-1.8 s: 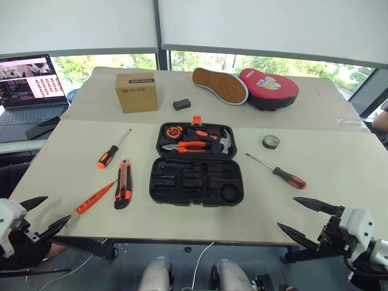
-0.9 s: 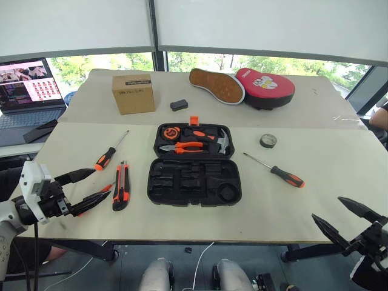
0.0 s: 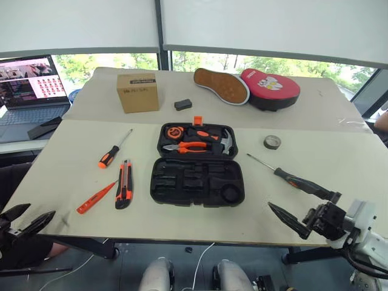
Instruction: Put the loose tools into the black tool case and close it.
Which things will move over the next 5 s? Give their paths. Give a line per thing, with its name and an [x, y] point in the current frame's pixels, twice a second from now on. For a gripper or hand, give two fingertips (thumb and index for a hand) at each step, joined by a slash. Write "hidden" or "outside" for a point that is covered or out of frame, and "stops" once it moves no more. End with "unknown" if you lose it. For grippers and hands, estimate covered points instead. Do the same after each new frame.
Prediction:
black and orange screwdriver: [113, 151] [113, 151] [139, 154] [164, 158] [184, 161] [185, 162] [187, 163] stops
left gripper: [31, 204]/[56, 211] [84, 152]/[104, 159] [116, 154]/[129, 162] [148, 156]/[153, 164] [173, 158]/[172, 166] [176, 160]/[174, 168] [181, 161]/[180, 166] [187, 162]/[186, 165] [178, 146]/[180, 156] [128, 174]/[136, 199] [125, 177]/[134, 205]
right gripper: [285, 176]/[268, 202] [273, 162]/[253, 187] [278, 165]/[258, 191] [283, 168]/[263, 194] [287, 171]/[267, 198] [284, 172]/[265, 199] [283, 171]/[263, 197] [282, 169]/[262, 194] [301, 175]/[278, 196] [338, 203]/[310, 218] [329, 197]/[308, 210]

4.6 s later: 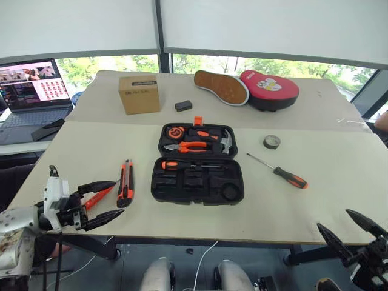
black and orange screwdriver: [279, 173] [277, 168] [275, 163] [267, 159] [245, 163] [223, 167] [206, 171] stops
left gripper: [116, 182]/[125, 210] [128, 176]/[137, 204] [139, 169]/[148, 199] [139, 164]/[150, 191] [135, 167]/[147, 192] [131, 170]/[145, 194] [127, 172]/[143, 195] [128, 173]/[144, 195] [130, 173]/[145, 196] [119, 175]/[136, 194] [93, 183]/[111, 200]
right gripper: [346, 210]/[317, 224] [325, 193]/[306, 206] [305, 177]/[294, 188] [283, 160]/[279, 172] [260, 162]/[257, 173] [238, 164]/[236, 175] [219, 165]/[218, 175] [211, 166]/[210, 173] [203, 166]/[202, 171] [203, 166]/[202, 172] [228, 161]/[223, 183]

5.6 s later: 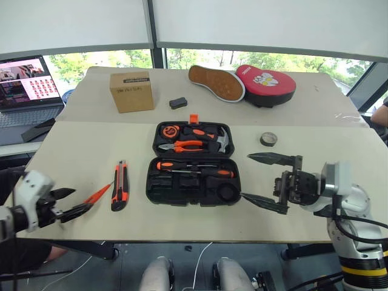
orange voltage tester pen: [95, 198] [92, 199] [115, 175] [178, 177] stops
left gripper: [76, 190]/[93, 204] [88, 195]/[95, 201] [113, 170]/[117, 178] [174, 172]/[176, 181] [177, 172]/[177, 180] [179, 170]/[179, 176] [182, 169]/[181, 172] [181, 172]/[179, 174] [139, 182]/[145, 187] [36, 206]/[61, 216] [90, 178]/[115, 182]
right gripper: [247, 156]/[240, 194] [244, 160]/[237, 197] [263, 161]/[254, 196] [271, 174]/[262, 206] [270, 178]/[260, 210] [269, 178]/[258, 210] [266, 178]/[256, 210] [266, 176]/[255, 207] [267, 178]/[257, 209] [271, 184]/[263, 215] [253, 167]/[246, 202]

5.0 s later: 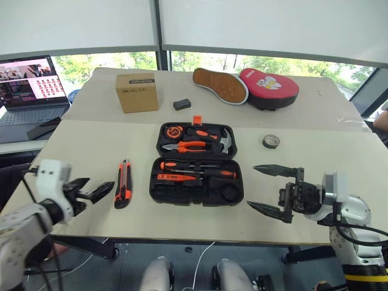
orange and black utility knife: [123, 185] [123, 185] [149, 187] [175, 189] [187, 190] [189, 191] [187, 192] stops
black smartphone: [43, 128] [43, 128] [45, 127] [47, 127] [38, 136] hidden hidden hidden hidden hidden hidden
left gripper: [90, 178]/[115, 182] [119, 184]/[138, 181] [144, 185]/[156, 188] [169, 186]/[174, 195] [181, 187]/[182, 198] [193, 176]/[192, 199] [178, 171]/[179, 181] [187, 180]/[186, 186] [195, 189]/[194, 192] [133, 153]/[142, 176] [140, 144]/[150, 165]
right gripper: [253, 167]/[246, 202] [252, 164]/[245, 196] [260, 171]/[252, 205] [268, 179]/[259, 213] [273, 182]/[263, 215] [269, 179]/[258, 212] [269, 173]/[257, 204] [268, 175]/[256, 205] [268, 176]/[255, 206] [333, 200]/[308, 210] [305, 138]/[283, 151]
human hand on the left: outside outside outside [50, 134]/[45, 139] [36, 141]/[36, 145] outside outside outside outside outside outside

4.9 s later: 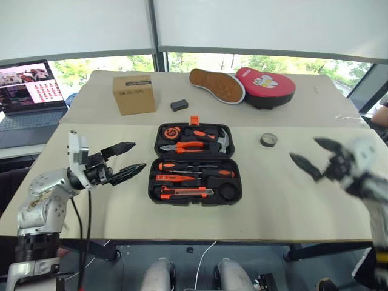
black and orange screwdriver: [187, 165] [187, 165] [187, 165] [187, 165] [187, 165] [187, 165] [187, 165] [187, 165] [190, 171] [189, 176] [189, 177]
black and orange screwdriver: [205, 173] [205, 173] [205, 173] [205, 173] [205, 173] [205, 173] [205, 173] [205, 173] [211, 179] [210, 184] [211, 185]
orange voltage tester pen: [179, 176] [179, 176] [179, 176] [179, 176] [179, 176] [179, 176] [179, 176] [179, 176] [181, 184] [179, 189] [180, 190]
orange and black utility knife: [186, 192] [186, 192] [186, 192] [186, 192] [186, 192] [186, 192] [186, 192] [186, 192] [189, 199] [187, 205] [187, 206]
roll of black tape: [271, 141] [271, 141] [271, 141] [246, 159] [234, 180] [232, 189] [230, 192] [230, 192] [235, 200] [234, 206] [235, 208]
black tool case: [196, 165] [196, 165] [196, 165] [196, 165] [196, 165] [196, 165] [196, 165] [196, 165] [201, 170] [199, 175] [200, 176]
left gripper: [136, 143]/[146, 164] [156, 148]/[166, 169] [157, 149]/[167, 170] [160, 164]/[164, 191] [160, 174]/[163, 204] [159, 177]/[163, 207] [145, 161]/[156, 186] [145, 152]/[146, 154] [162, 161]/[162, 164] [138, 165]/[147, 173] [141, 151]/[154, 159]
right gripper: [314, 139]/[289, 153] [267, 134]/[259, 143] [264, 137]/[256, 145] [239, 158]/[235, 165] [230, 180]/[226, 188] [230, 189]/[226, 198] [232, 183]/[226, 202] [241, 152]/[239, 156] [237, 164]/[236, 167] [259, 162]/[249, 171] [257, 150]/[243, 158]
human hand on the left: outside outside outside outside outside outside outside outside [15, 231]/[35, 238] outside [4, 228]/[17, 234]

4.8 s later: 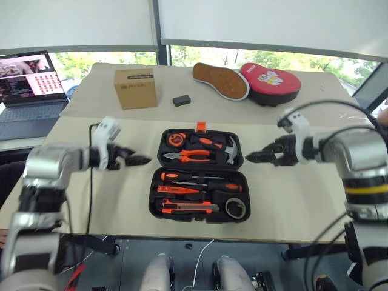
black tool case: [199, 176] [200, 176] [200, 175] [200, 172] [200, 176] [200, 196] [200, 196] [198, 183] [199, 177] stops
left gripper: [136, 152]/[152, 159] [150, 151]/[159, 158] [164, 151]/[166, 156] [162, 150]/[163, 154] [149, 158]/[151, 163] [142, 173]/[145, 178] [155, 151]/[155, 153] [157, 167]/[157, 170] [167, 162]/[167, 165] [184, 156]/[184, 158] [201, 167]/[201, 170]
right gripper: [261, 150]/[245, 158] [252, 151]/[241, 159] [242, 153]/[237, 160] [241, 153]/[238, 158] [247, 163]/[245, 168] [251, 202]/[248, 211] [238, 231]/[237, 233] [232, 197]/[231, 200] [234, 188]/[233, 191] [234, 194]/[233, 197] [223, 197]/[223, 199]
human hand on the left: [3, 228]/[15, 234] [6, 227]/[21, 234] [9, 226]/[28, 234] [9, 227]/[29, 235] [7, 231]/[28, 237] [8, 229]/[29, 236] [10, 226]/[30, 235] [8, 227]/[29, 235] [8, 226]/[29, 234] stops

